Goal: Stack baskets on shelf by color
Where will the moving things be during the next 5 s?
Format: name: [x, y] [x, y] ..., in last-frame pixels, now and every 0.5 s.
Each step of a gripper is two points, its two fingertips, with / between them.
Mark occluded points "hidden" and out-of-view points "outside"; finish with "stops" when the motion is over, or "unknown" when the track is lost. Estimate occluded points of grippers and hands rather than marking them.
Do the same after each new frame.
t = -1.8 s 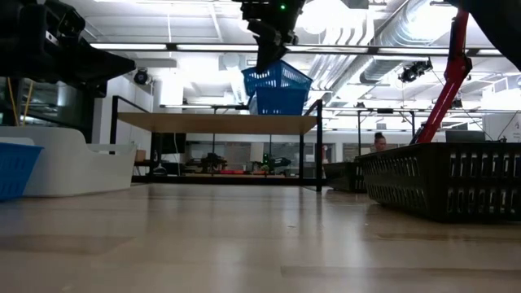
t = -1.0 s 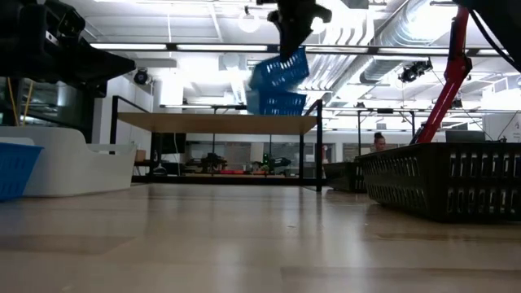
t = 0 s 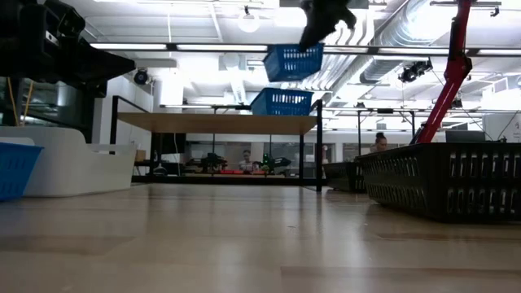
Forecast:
blue slotted plastic basket: [294, 62] [281, 81] [284, 80] [283, 82] [283, 92] [283, 98] stops
robot's right gripper: [299, 52]/[299, 52] [291, 71]/[291, 71] [290, 71]/[290, 71] [289, 69]/[287, 68] [292, 50]/[290, 50] [316, 79]/[316, 78] [294, 63]/[294, 63] [244, 82]/[244, 82] [246, 98]/[246, 98] [257, 103]/[257, 103] [239, 83]/[239, 83]

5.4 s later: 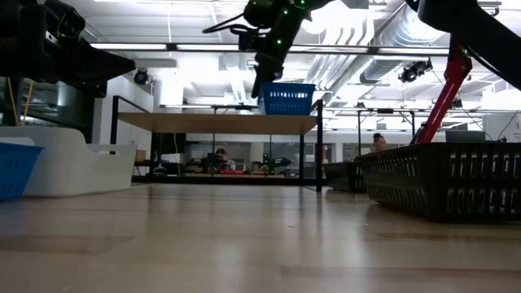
blue slotted plastic basket: [10, 171] [10, 171] [10, 171] [10, 171] [10, 171] [10, 171] [10, 171] [10, 171] [7, 169] [2, 163] [2, 169]
robot's left gripper: [133, 64]/[133, 64] [133, 64]/[133, 64] [133, 64]/[133, 64] [133, 64]/[133, 64] [133, 64]/[133, 64] [133, 38]/[133, 38] [150, 27]/[139, 7] [59, 90]/[50, 65] [9, 145]/[11, 135] outside outside
robot's right gripper: [253, 97]/[253, 97] [258, 98]/[258, 98] [280, 70]/[280, 70] [332, 62]/[332, 62] outside outside outside outside [360, 4]/[360, 5] stops

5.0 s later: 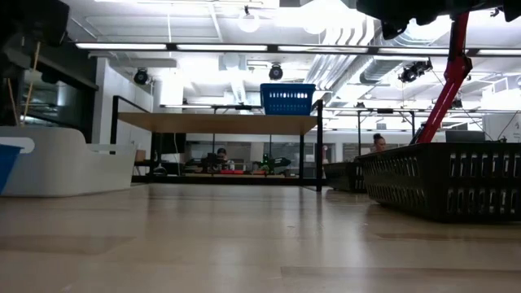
blue slotted plastic basket: [2, 169] [2, 169] [2, 169] [3, 168] [8, 160] [69, 90] [152, 71] [186, 110] [183, 143] [190, 169] [191, 174]
white plastic bin with handles: [59, 162] [59, 162] [59, 162] [62, 162] [78, 163] stops
robot's left gripper: outside outside outside outside outside outside outside [189, 59]/[189, 59] [180, 74]/[180, 74] [220, 71]/[218, 49] [230, 165]/[243, 142]

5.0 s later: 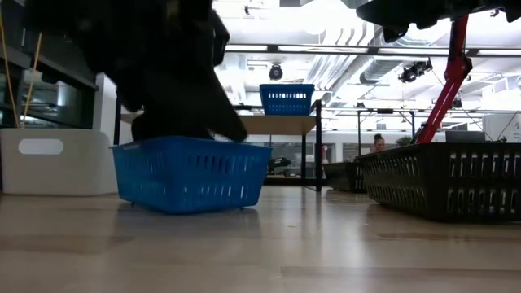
blue slotted plastic basket: [191, 174] [191, 165] [228, 100] [260, 17] [278, 52] [285, 74] [281, 79] [281, 83] [284, 84] [283, 84] [284, 88]
robot's left gripper: [230, 165]/[243, 142] [220, 183]/[225, 176] [231, 28]/[231, 28] [271, 6]/[271, 6] [297, 61]/[297, 61] [293, 63]/[293, 63] [283, 79]/[283, 79] [285, 81]/[285, 81] [288, 78]/[288, 78] [288, 78]/[288, 78] [291, 75]/[291, 77]

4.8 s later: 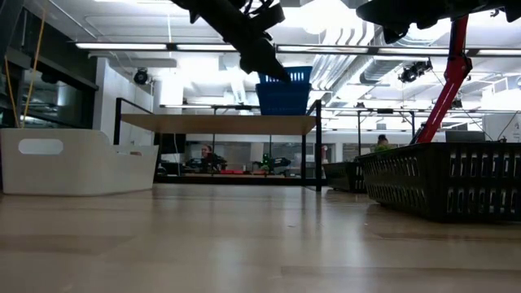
blue slotted plastic basket: [285, 83] [283, 96] stops
black slotted plastic basket: [360, 177] [360, 177] [360, 177] [360, 177] [360, 177] [360, 177] [360, 177] [360, 177] [360, 177] [370, 162] [375, 59]
robot's left gripper: [290, 76]/[290, 77] [288, 67]/[289, 71] [262, 5]/[262, 2] outside outside outside outside outside outside outside outside
robot's right gripper: [360, 13]/[359, 13] [360, 13]/[359, 13] [357, 16]/[357, 16] [358, 19]/[358, 19] [358, 19]/[358, 19] outside [359, 38]/[358, 43] [380, 148]/[376, 143] [385, 181]/[379, 174] [382, 169]/[381, 168] [398, 46]/[398, 46]

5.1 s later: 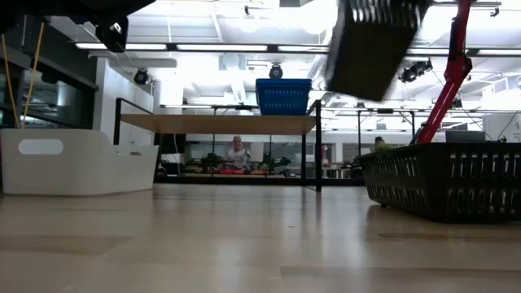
black slotted plastic basket: [375, 44] [245, 5] [229, 35] [221, 69] [220, 89] [222, 95] [221, 98] stops
robot's right gripper: [397, 13]/[397, 13] outside [208, 59]/[208, 59] [212, 81]/[212, 81] [220, 90]/[220, 90] [224, 92]/[224, 92] [218, 80]/[222, 79] [261, 61]/[259, 63] [338, 37]/[331, 42] [402, 84]/[394, 92] [394, 85]/[386, 93]

